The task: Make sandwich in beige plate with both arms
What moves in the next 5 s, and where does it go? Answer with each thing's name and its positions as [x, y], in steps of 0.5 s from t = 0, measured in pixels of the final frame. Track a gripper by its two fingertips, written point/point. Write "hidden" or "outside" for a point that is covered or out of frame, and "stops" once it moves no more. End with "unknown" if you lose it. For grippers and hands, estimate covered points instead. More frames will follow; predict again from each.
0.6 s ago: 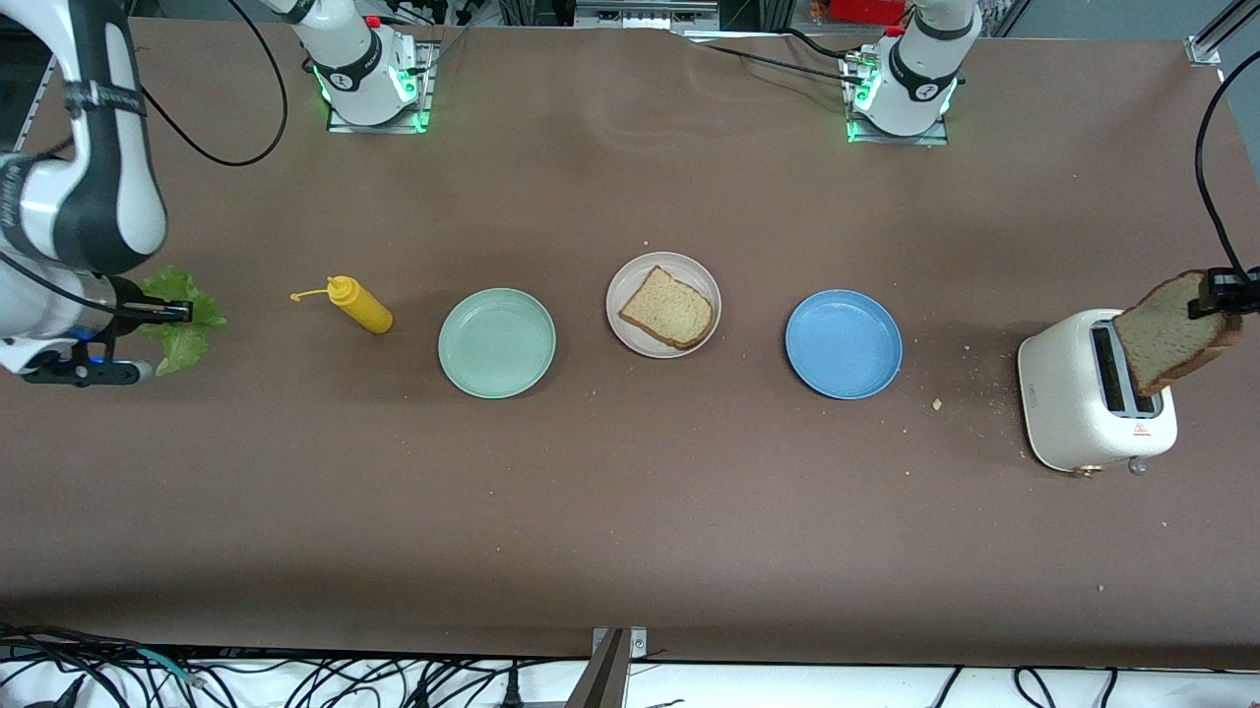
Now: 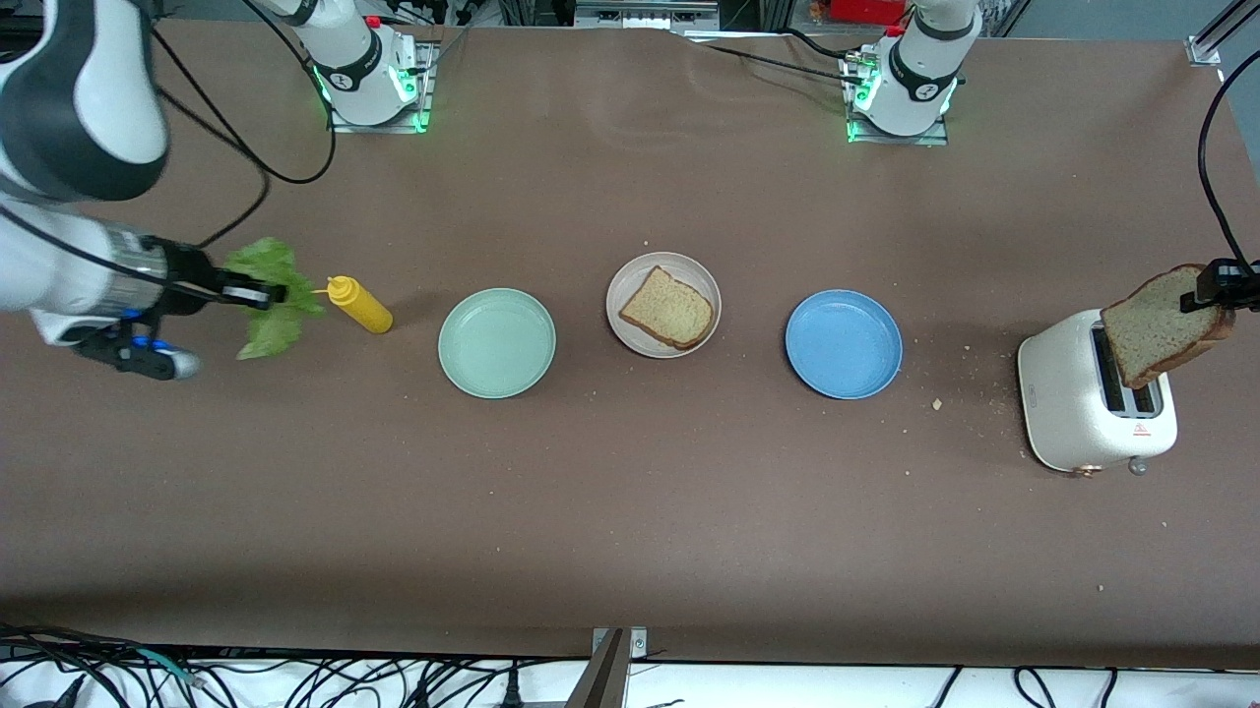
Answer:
green lettuce leaf: [272, 297] [451, 287] [628, 278] [650, 294] [660, 290] stops
slice of bread: [1168, 324] [1112, 326] [1057, 328] [1016, 332] [999, 328] [987, 323] [976, 320] [913, 315] [818, 299] [717, 288] [665, 292]
robot's left gripper: [1183, 304]/[1189, 305] [1154, 306]/[1159, 307] [1075, 307]/[1079, 309] [1034, 311]/[1038, 314] [1020, 310]/[1024, 313] [1005, 303]/[1009, 306] [996, 302]/[1000, 305] [933, 300]/[936, 303] [843, 286]/[845, 290] [725, 286]/[727, 289] [688, 294]/[688, 296]
robot's right gripper: [280, 292]/[284, 293] [499, 272]/[502, 275] [631, 270]/[634, 273] [654, 286]/[656, 289] [660, 280]/[664, 285] [650, 266]/[677, 299] [586, 264]/[624, 306] [403, 268]/[459, 301] [209, 280]/[281, 294] [166, 304]/[240, 309] [169, 310]/[244, 315]

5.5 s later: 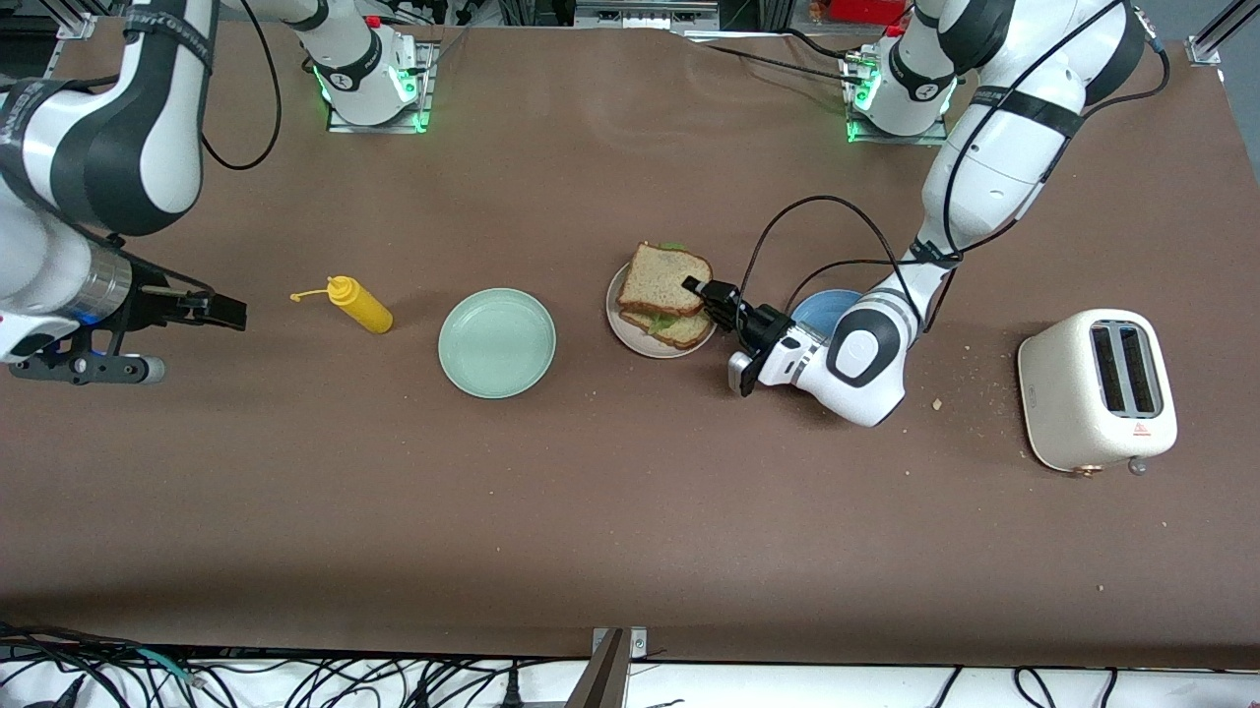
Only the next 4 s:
robot's left gripper: [686, 279]/[686, 282] [687, 279]/[689, 292] [702, 298]/[710, 327] [739, 309]/[765, 342] [816, 331]/[862, 366] [951, 307]/[1026, 333] [999, 241]/[1080, 255] [978, 239]/[1059, 253] [970, 235]/[1048, 248]
robot's right gripper: [166, 318]/[238, 322] [143, 322]/[213, 321] [130, 319]/[202, 316] [144, 317]/[218, 315] [154, 315]/[229, 316] [164, 309]/[237, 317] [173, 301]/[243, 313] stops

